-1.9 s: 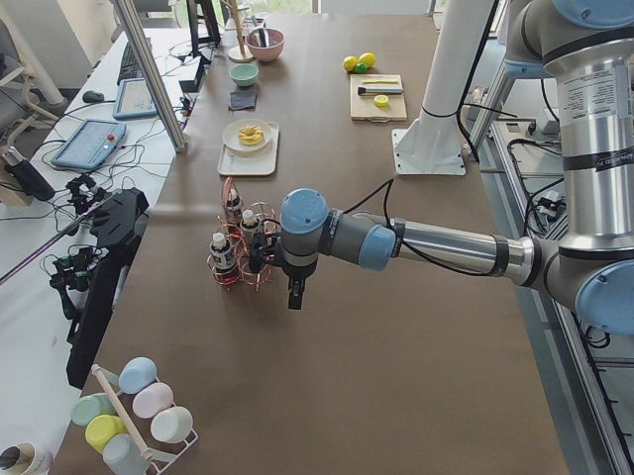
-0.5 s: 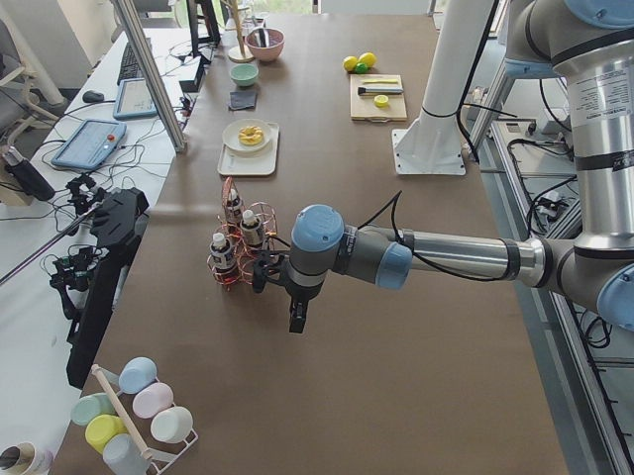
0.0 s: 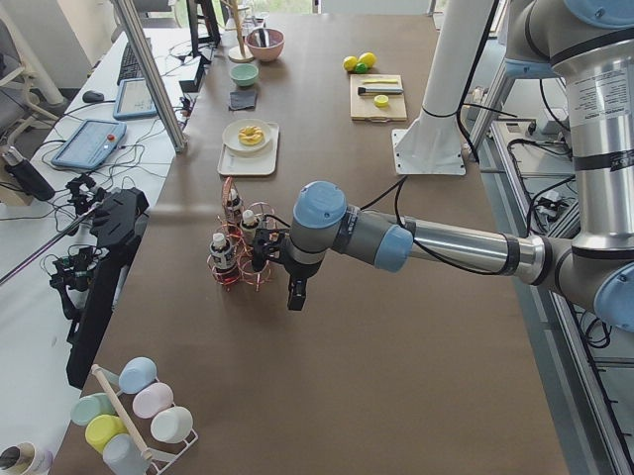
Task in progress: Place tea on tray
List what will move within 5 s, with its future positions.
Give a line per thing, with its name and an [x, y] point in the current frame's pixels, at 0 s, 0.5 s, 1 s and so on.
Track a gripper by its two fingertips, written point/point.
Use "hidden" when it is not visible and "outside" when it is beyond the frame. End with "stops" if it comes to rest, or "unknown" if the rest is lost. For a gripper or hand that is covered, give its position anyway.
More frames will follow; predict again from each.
robot's left gripper: [292, 305]/[295, 272] [294, 306]/[298, 273] [297, 310]/[304, 277] [294, 291]/[300, 258] [274, 242]/[278, 214] [251, 224]/[257, 200] [240, 223]/[245, 201] [240, 224]/[246, 204] [244, 224]/[250, 205] [248, 226]/[252, 212] [248, 220]/[250, 211]

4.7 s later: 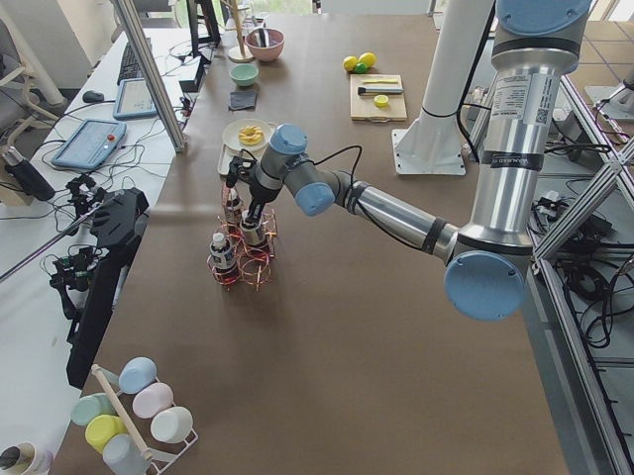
tea bottle with white cap: [255, 235] [249, 223] [245, 211] [259, 197] [275, 160] [294, 135] [312, 129] [318, 131] [324, 132] stops
robot's left gripper: [248, 224]/[252, 212] [245, 214]/[247, 206] [235, 195]/[238, 185] [252, 176]/[255, 167] [264, 135]/[266, 127] [289, 112]/[290, 106] [314, 112]/[314, 106] [321, 112]/[322, 107] [324, 114]/[324, 109] [324, 113]/[325, 101] [307, 112]/[310, 97]
robot's right gripper: [317, 10]/[313, 5] [317, 10]/[314, 5] [317, 10]/[313, 5] [317, 11]/[313, 6] [317, 11]/[313, 6] [316, 10]/[312, 5] [314, 11]/[311, 6] [314, 12]/[310, 7] [314, 12]/[309, 7] [309, 12]/[305, 7] [303, 21]/[302, 16]

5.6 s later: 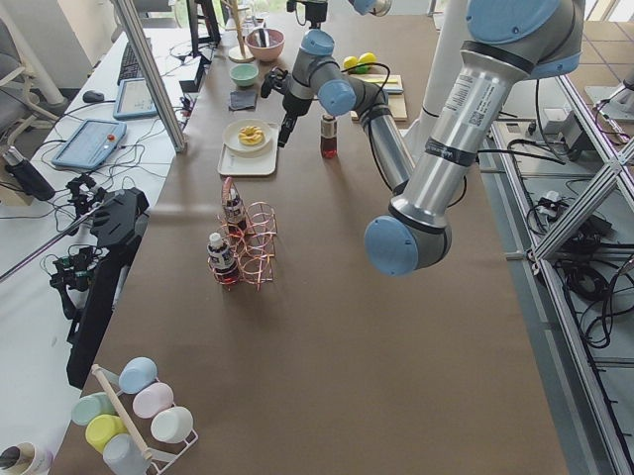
tea bottle with white cap: [328, 133] [328, 133] [328, 133] [328, 133] [326, 132] [324, 131] [312, 131] [284, 132] [256, 134] [251, 137] [248, 141]
robot's left gripper: [280, 146]/[287, 130] [272, 165]/[281, 148] [272, 163]/[281, 145] [272, 163]/[282, 144] [273, 164]/[282, 146] [273, 165]/[282, 146] [273, 168]/[282, 148] [272, 191]/[282, 169] [276, 229]/[288, 204] [279, 243]/[290, 217] [283, 249]/[295, 223]
robot's right gripper: [309, 60]/[312, 55] [321, 97]/[324, 87] [329, 113]/[332, 101] [330, 115]/[332, 105] [327, 117]/[329, 108] [326, 115]/[327, 110] [316, 109]/[317, 104] [284, 104]/[286, 99] [252, 114]/[255, 109] [241, 124]/[243, 119] [241, 125]/[244, 120]

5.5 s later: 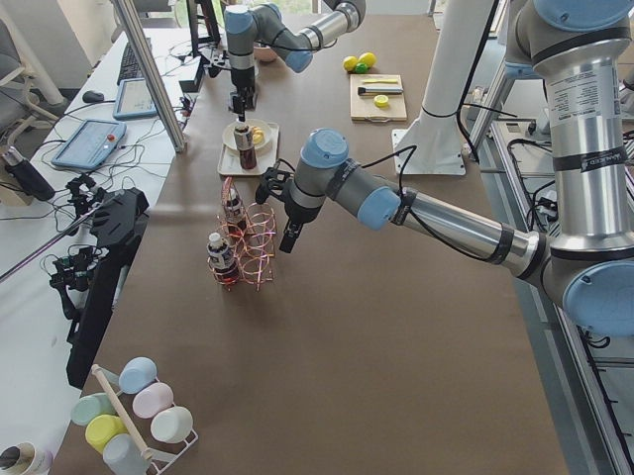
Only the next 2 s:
robot's left gripper: [284, 250]/[296, 223] [296, 263]/[307, 233] [305, 274]/[315, 243] [307, 286]/[314, 254] [306, 325]/[311, 290]
robot's right gripper: [241, 122]/[249, 110] [257, 77]/[263, 66] [288, 30]/[286, 20] [304, 7]/outside [316, 5]/outside

